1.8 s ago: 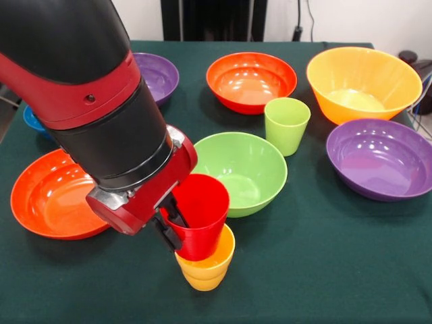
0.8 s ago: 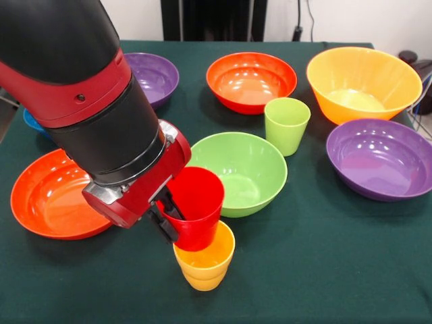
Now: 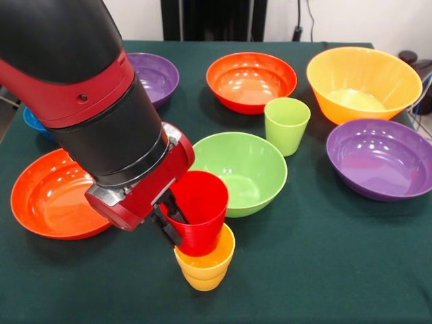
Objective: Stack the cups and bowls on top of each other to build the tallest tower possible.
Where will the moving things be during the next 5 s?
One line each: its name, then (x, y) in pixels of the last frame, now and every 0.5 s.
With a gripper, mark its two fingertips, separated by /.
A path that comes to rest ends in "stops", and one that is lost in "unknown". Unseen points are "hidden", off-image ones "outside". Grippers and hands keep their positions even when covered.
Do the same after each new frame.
red cup: (194, 213) (203, 215) (205, 215) (202, 237) (203, 242) stops
gripper: (185, 233)/(185, 233) (193, 236)/(193, 236) (196, 237)/(196, 237) (201, 230)/(191, 243) (207, 223)/(184, 251) (208, 222)/(185, 251) (203, 201)/(175, 232) (183, 127)/(141, 159) outside/(137, 11) outside outside

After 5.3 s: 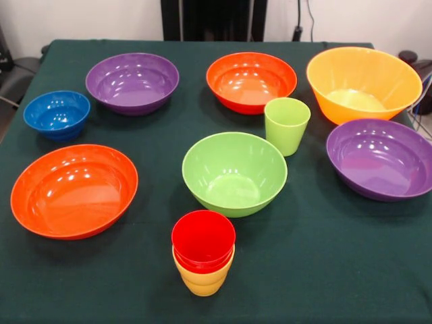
gripper: outside outside outside outside (22, 61)/outside (39, 88)/(16, 98) (53, 99)/(31, 110) (58, 110)/(36, 121) (62, 115)/(39, 126) (50, 113)/(25, 124) (32, 110)/(6, 121)

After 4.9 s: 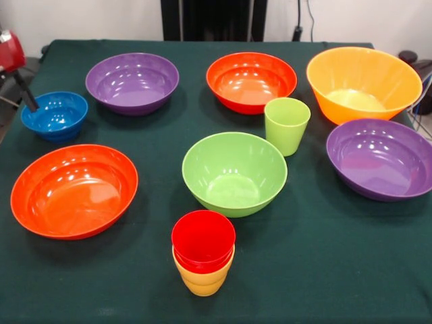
gripper: (33, 110)/(7, 121) (29, 113)/(3, 123) (41, 117)/(16, 129) (46, 120)/(21, 131) (62, 127)/(39, 139) (69, 130)/(47, 142) (62, 133)/(39, 144) (39, 119)/(13, 129) (16, 107)/outside (17, 105)/outside (32, 112)/(7, 123)

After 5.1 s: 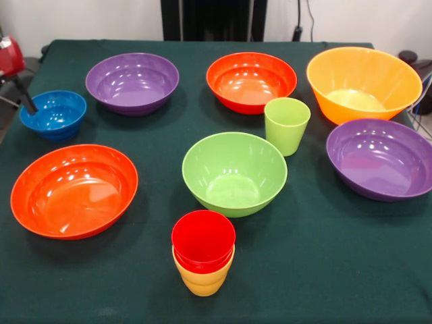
small blue bowl: (53, 115) (53, 115) (53, 115) (53, 115) (53, 115) (53, 115) (58, 115) (58, 115) (57, 103) (48, 52) (70, 6)
gripper: (32, 113)/(7, 124) (40, 120)/(16, 130) (44, 125)/(20, 135) (46, 125)/(22, 134) (46, 124)/(23, 133) (48, 123)/(25, 131) (42, 127)/(38, 129) (39, 127)/(38, 127) (36, 111)/(36, 111) (20, 61)/(20, 61) (47, 4)/(47, 4)

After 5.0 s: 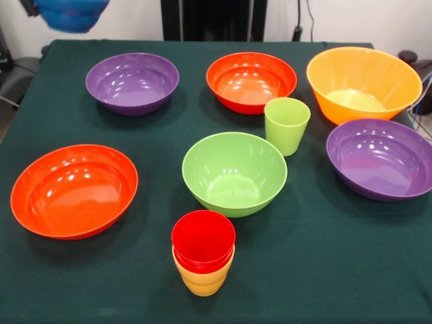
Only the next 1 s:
small blue bowl: (70, 6) (152, 0) (238, 19)
gripper: (44, 8)/(44, 8) outside (220, 30)/(220, 30)

